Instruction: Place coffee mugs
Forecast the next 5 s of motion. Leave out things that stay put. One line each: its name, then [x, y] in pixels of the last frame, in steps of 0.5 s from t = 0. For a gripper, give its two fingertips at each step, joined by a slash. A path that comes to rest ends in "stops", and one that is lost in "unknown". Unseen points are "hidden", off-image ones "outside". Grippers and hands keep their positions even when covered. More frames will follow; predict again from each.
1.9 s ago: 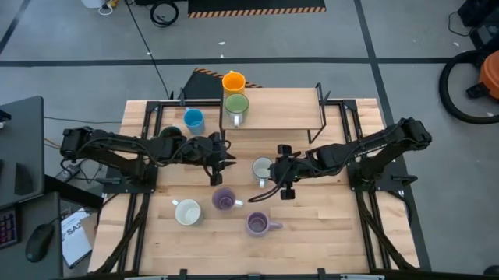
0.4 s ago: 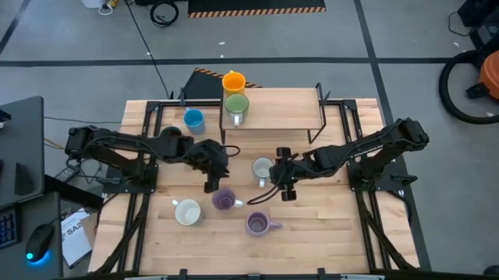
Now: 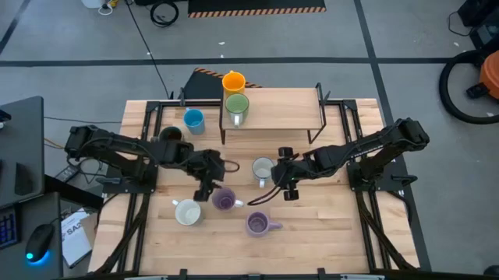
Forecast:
robot's left gripper: [223, 183]/[222, 189] [217, 190]/[212, 197] [215, 194]/[210, 198] [216, 199]/[211, 200] [219, 203]/[213, 204] [220, 199]/[215, 201] [219, 200]/[218, 201] [226, 196]/[225, 197] [228, 184]/[228, 185] [228, 183]/[228, 185] [227, 179]/[226, 185]

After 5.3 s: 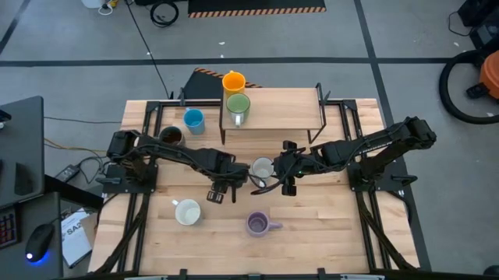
purple mug with white handle: hidden hidden hidden hidden hidden hidden [267, 147] [280, 145] [287, 149] [291, 155] [284, 158]
robot's left gripper: [228, 179]/[226, 186] [224, 175]/[219, 182] [219, 174]/[213, 180] [219, 174]/[214, 178] [223, 175]/[222, 176] [239, 163]/[239, 163] [257, 153]/[256, 153] [267, 150]/[267, 150] [279, 155]/[279, 155] [282, 163]/[282, 163] [278, 165]/[278, 165]
robot's right gripper: [272, 176]/[272, 165] [272, 176]/[272, 165] [270, 176]/[271, 165] [270, 177]/[270, 165] [270, 177]/[270, 166] [282, 161]/[285, 150] [291, 157]/[295, 146] [295, 162]/[299, 152] [298, 167]/[302, 157] [302, 179]/[305, 169] [302, 178]/[305, 168]

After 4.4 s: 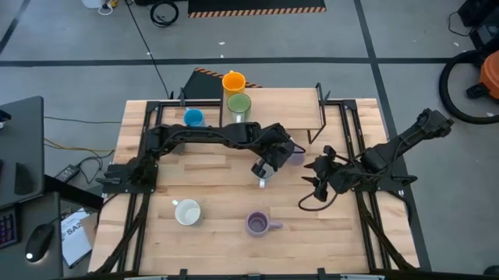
purple mug with white handle: [292, 154] [285, 157] [278, 160] [271, 163] stops
grey mug with white handle: [263, 170] [259, 172] [254, 174] [250, 176] [247, 179] stops
robot's left gripper: [283, 161]/[283, 161] [279, 164]/[279, 165] [274, 166]/[274, 166] [265, 168]/[265, 168] [259, 167]/[259, 168] [258, 167]/[257, 168] [262, 166]/[259, 169] [263, 161]/[259, 166] [248, 164]/[246, 169] [242, 160]/[241, 165] [236, 157]/[235, 163]
robot's right gripper: [302, 178]/[304, 167] [302, 178]/[305, 168] [302, 178]/[305, 168] [301, 179]/[304, 168] [300, 178]/[302, 167] [299, 177]/[302, 166] [299, 177]/[302, 166] [298, 174]/[300, 163] [292, 170]/[295, 159] [279, 169]/[281, 158] [268, 170]/[268, 159]

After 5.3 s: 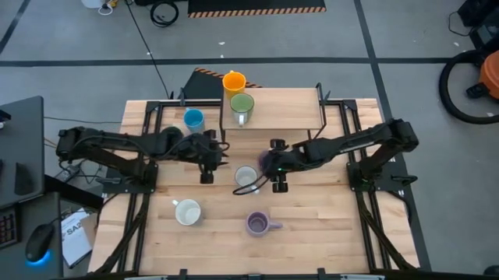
purple mug with white handle: [268, 162] hidden hidden hidden hidden hidden hidden hidden hidden hidden [284, 103]
robot's right gripper: [266, 174]/[265, 163] [267, 175]/[266, 164] [268, 176]/[267, 168] [269, 174]/[268, 170] [271, 172]/[270, 170] [278, 165]/[278, 163] [279, 158]/[279, 156] [283, 134]/[282, 133] [288, 117]/[287, 115] stops

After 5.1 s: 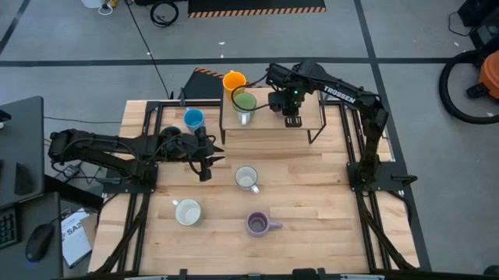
purple mug with white handle: [284, 103] [284, 103] [284, 103] [284, 103] [284, 103] [284, 103] [284, 103] [284, 103] [282, 103] [277, 103] [272, 102]
robot's left gripper: [225, 152]/[225, 157] [225, 152]/[225, 157] [225, 152]/[225, 157] [224, 152]/[225, 157] [222, 153]/[223, 158] [224, 146]/[224, 151] [222, 133]/[223, 138] [226, 127]/[227, 132] [225, 120]/[226, 125] stops
robot's right gripper: [285, 117]/[285, 114] [286, 116]/[286, 109] [284, 109]/[284, 101] [289, 106]/[290, 97] [294, 100]/[297, 91] [299, 108]/[303, 100] [296, 117]/[300, 109] [290, 115]/[299, 102] [281, 117]/[290, 102] [275, 117]/[282, 102] [272, 115]/[278, 100]

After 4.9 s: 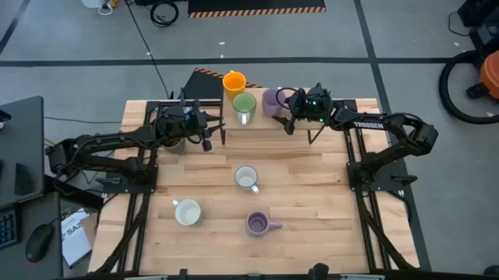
purple mug with white handle: [273, 103] [270, 101] [270, 101] [269, 100] [268, 100] [267, 99] [267, 98] [265, 96] [265, 94] [264, 91] [262, 90]
robot's right gripper: [272, 117]/[278, 101] [269, 116]/[275, 100] [271, 115]/[277, 99] [271, 112]/[277, 95] [272, 112]/[276, 96] [271, 110]/[276, 93] [272, 107]/[278, 91] [269, 110]/[276, 94] [267, 106]/[275, 91] [264, 106]/[271, 92] [260, 105]/[267, 90]

